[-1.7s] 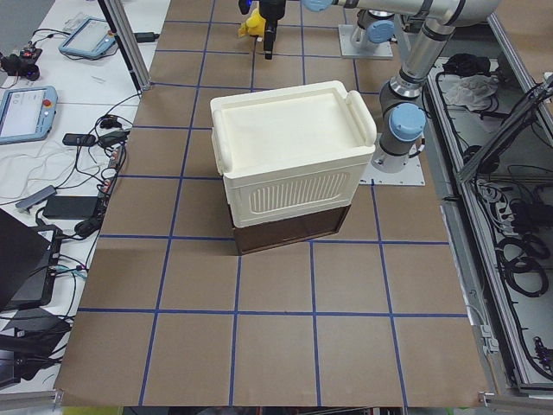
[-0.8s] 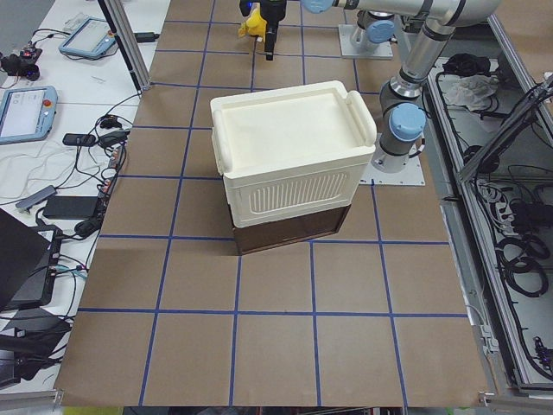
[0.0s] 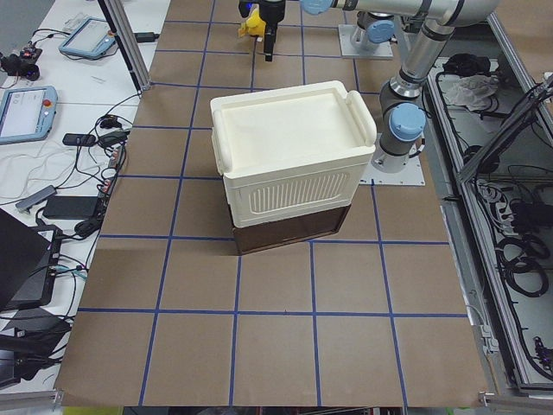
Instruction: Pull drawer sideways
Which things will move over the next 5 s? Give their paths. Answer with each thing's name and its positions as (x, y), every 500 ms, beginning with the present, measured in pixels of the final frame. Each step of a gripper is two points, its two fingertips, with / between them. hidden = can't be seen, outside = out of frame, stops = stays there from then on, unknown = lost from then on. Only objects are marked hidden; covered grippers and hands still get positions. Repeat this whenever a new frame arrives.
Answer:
black robot gripper: (269, 61)/(269, 55) (268, 64)/(268, 58) (264, 75)/(264, 69) (259, 91)/(259, 85) (261, 110)/(261, 104) (261, 122)/(261, 116) (260, 133)/(259, 127) (259, 142)/(258, 136) (258, 144)/(258, 137) stops

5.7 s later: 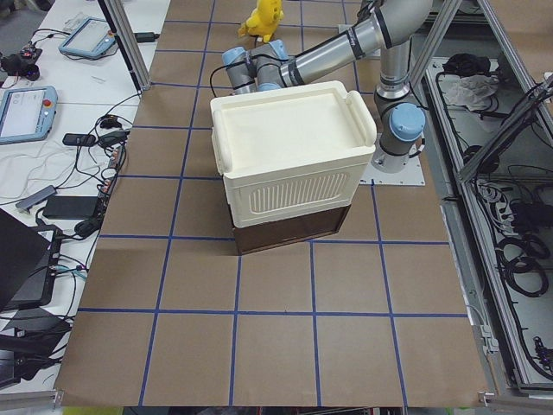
black robot gripper: (257, 146)/(257, 140) (258, 146)/(257, 140) (259, 145)/(258, 140) (259, 144)/(258, 139) (259, 143)/(258, 138) (258, 143)/(257, 138) (257, 142)/(257, 137) (257, 138)/(256, 132) (257, 134)/(256, 128) (256, 128)/(255, 122) (255, 123)/(255, 117)

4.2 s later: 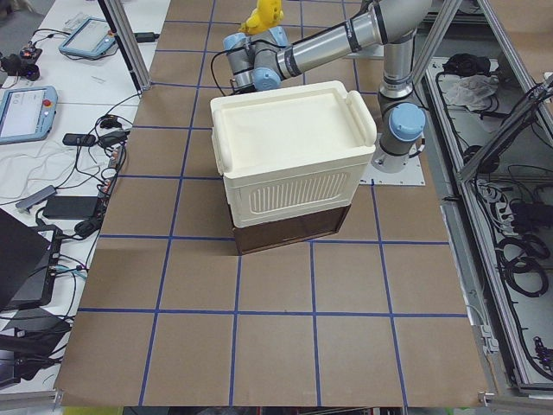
black robot gripper: (257, 132)/(256, 126) (256, 126)/(255, 120) (255, 121)/(254, 114) (255, 115)/(254, 109) (255, 110)/(254, 104) (256, 103)/(255, 97) (256, 97)/(255, 91) (257, 87)/(256, 81) (258, 70)/(257, 64) stops

